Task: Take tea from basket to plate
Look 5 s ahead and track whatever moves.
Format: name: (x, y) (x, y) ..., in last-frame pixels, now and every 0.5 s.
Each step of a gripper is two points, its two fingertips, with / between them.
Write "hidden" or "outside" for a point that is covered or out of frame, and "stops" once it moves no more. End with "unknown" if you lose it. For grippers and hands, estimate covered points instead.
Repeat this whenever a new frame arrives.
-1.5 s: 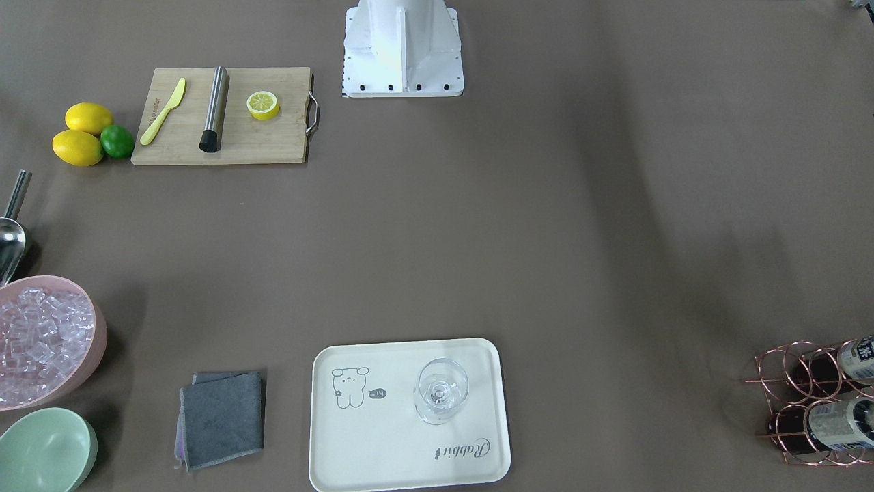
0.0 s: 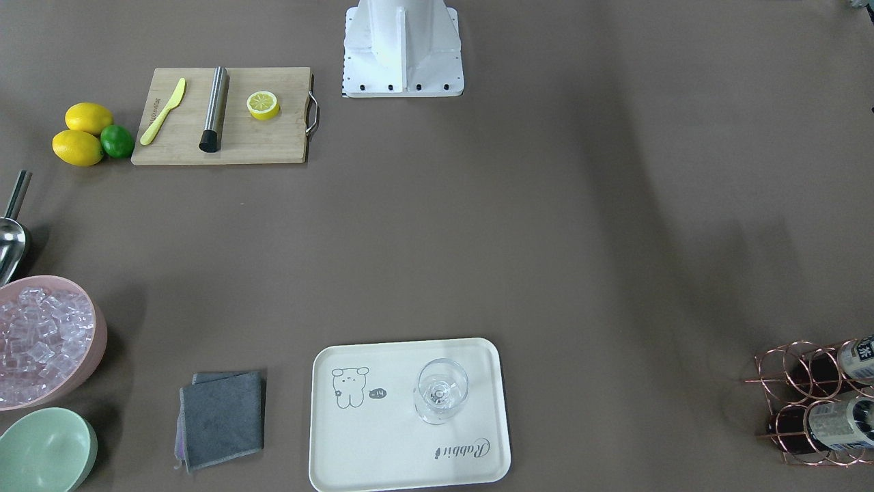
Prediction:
copper wire basket: (833, 403) (833, 403) (833, 403) (833, 403) (833, 403) (833, 403) (833, 403) (836, 398) (840, 390) (836, 352) (767, 274)
white-capped tea bottle: (833, 425) (833, 425) (833, 425) (833, 425) (833, 425) (833, 425) (833, 425) (836, 420) (841, 412) (837, 378) (738, 293)
white-capped tea bottle: (849, 364) (849, 364) (849, 364) (849, 364) (849, 364) (849, 364) (849, 364) (852, 360) (856, 355) (856, 322) (780, 242)
robot's right gripper: outside outside (55, 198)/outside (124, 190)/(69, 244) (225, 164)/(189, 222) (280, 124)/(258, 184) (281, 137)/(259, 197) (304, 123)/(285, 182) (325, 122)/(310, 180) (323, 129)/(308, 187) (302, 127)/(292, 182)

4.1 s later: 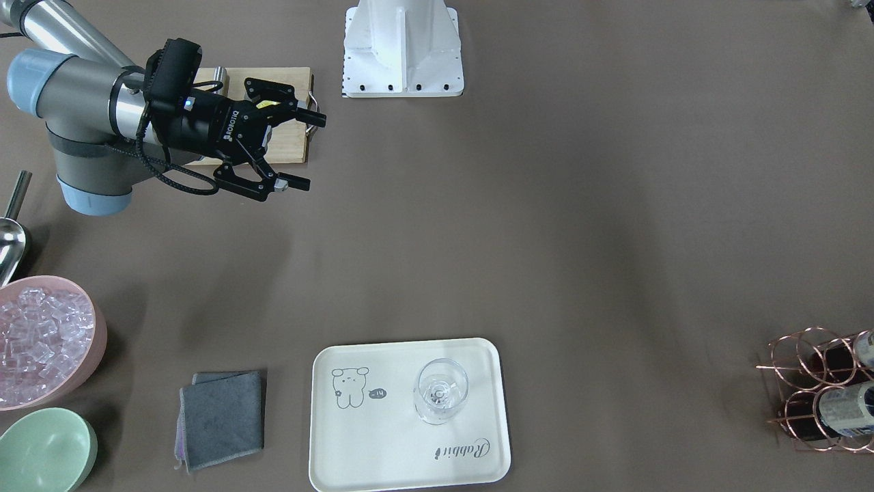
copper wire basket: (841, 388) (834, 340) (741, 250) (648, 203) (562, 200) (477, 197) (436, 191) (440, 183) (428, 185) (406, 195) (413, 192)
white-capped tea bottle: (843, 410) (835, 367) (700, 266) (586, 214) (504, 214) (423, 213) (385, 211) (390, 208) (378, 209) (354, 213) (361, 211)
white-capped tea bottle: (858, 354) (855, 311) (750, 217) (649, 169) (562, 167) (474, 165) (431, 161) (433, 156) (423, 157) (403, 163) (410, 163)
white-capped tea bottle: hidden hidden (743, 239) (698, 234) (614, 225) (529, 215) (488, 206) (492, 196) (481, 199) (459, 212) (465, 211)
robot's left gripper: outside outside outside (669, 116)/(671, 124) (515, 105)/(511, 113) (453, 99)/(451, 108) (444, 110)/(444, 119) (438, 120)/(438, 129) (432, 113)/(433, 122) (428, 110)/(428, 119) (425, 128)/(425, 137)
robot's right gripper: (327, 124)/(311, 183) (320, 130)/(305, 188) (295, 125)/(287, 180) (258, 128)/(251, 173) (251, 128)/(244, 170) (250, 128)/(242, 170) (250, 128)/(241, 171) (250, 128)/(242, 171) (275, 132)/(268, 177) (334, 139)/(330, 187) (355, 140)/(352, 187)

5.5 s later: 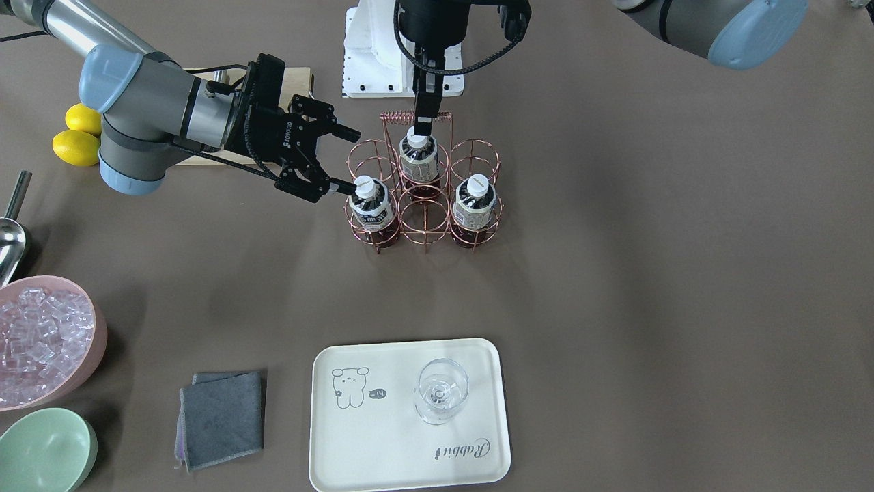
copper wire basket: (423, 189) (423, 189) (423, 189) (423, 189) (423, 188) (422, 188) (421, 187) (409, 191) (424, 194) (460, 196) (569, 250)
white-capped tea bottle: (371, 209) (371, 209) (370, 209) (370, 209) (368, 204) (365, 196) (362, 189) (329, 175) (302, 223) (281, 316) (297, 373)
white-capped tea bottle: (419, 161) (419, 161) (418, 161) (418, 161) (417, 161) (416, 160) (415, 160) (407, 163) (424, 166) (462, 171) (575, 222)
white-capped tea bottle: (474, 208) (473, 208) (472, 208) (472, 208) (472, 207) (472, 206) (471, 205) (461, 214) (478, 223) (516, 230) (628, 284)
robot's left gripper: (423, 128)/(423, 138) (422, 127)/(422, 136) (421, 125)/(421, 135) (421, 126)/(421, 135) (421, 126)/(421, 135) (421, 124)/(421, 134) (421, 122)/(421, 132) (422, 122)/(422, 132) (429, 119)/(430, 128) (488, 119)/(489, 128) (632, 160)/(636, 171)
robot's right gripper: (360, 141)/(356, 189) (368, 161)/(359, 210) (368, 171)/(357, 220) (374, 175)/(367, 206) (372, 181)/(368, 203) (363, 183)/(358, 201) (358, 157)/(352, 176) (327, 128)/(319, 150) (266, 133)/(252, 159) (249, 243)/(226, 274) (304, 379)/(277, 410)

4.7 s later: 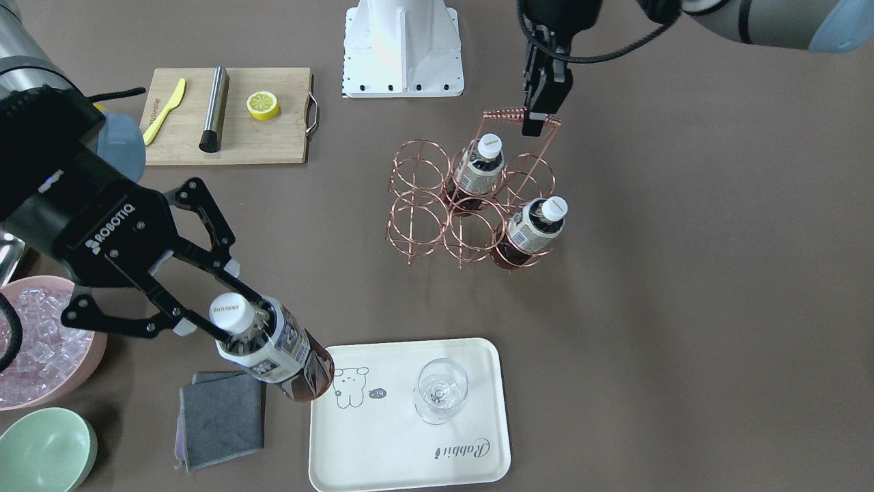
copper wire basket: (472, 197) (623, 279) (773, 361) (816, 375) (831, 375) (837, 389) (842, 403) stops
white-capped tea bottle: (273, 348) (310, 386) (346, 424) (352, 418) (350, 403) (353, 399) stops
white-capped tea bottle: (475, 172) (629, 249) (783, 325) (828, 342) (845, 345) (849, 356) (853, 367) stops
white-capped tea bottle: (530, 232) (681, 312) (833, 391) (866, 403) (870, 398) hidden hidden hidden hidden hidden hidden
robot's left gripper: (527, 128)/(529, 138) (713, 183)/(720, 195) outside outside outside outside outside outside outside outside outside/(861, 124)
robot's right gripper: (257, 301)/(232, 334) (335, 402)/(309, 432) (355, 421)/(335, 444) (359, 400)/(341, 422) (352, 386)/(335, 407) (357, 376)/(340, 397) (361, 355)/(329, 394) (365, 329)/(320, 382) (361, 243)/(318, 302) (291, 190)/(250, 244) (158, 190)/(112, 234)

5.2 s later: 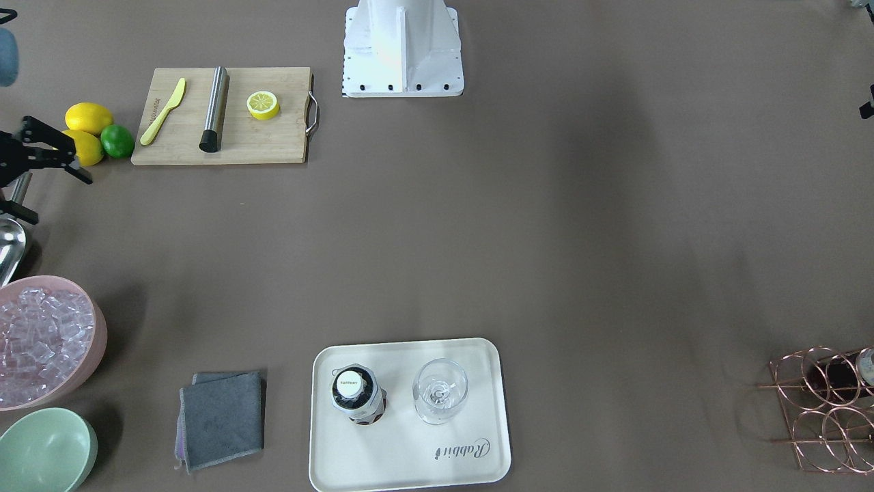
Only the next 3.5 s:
robot's left gripper: outside/(865, 118) outside outside outside outside stops
robot's right gripper: (89, 182)/(40, 219) outside outside outside stops

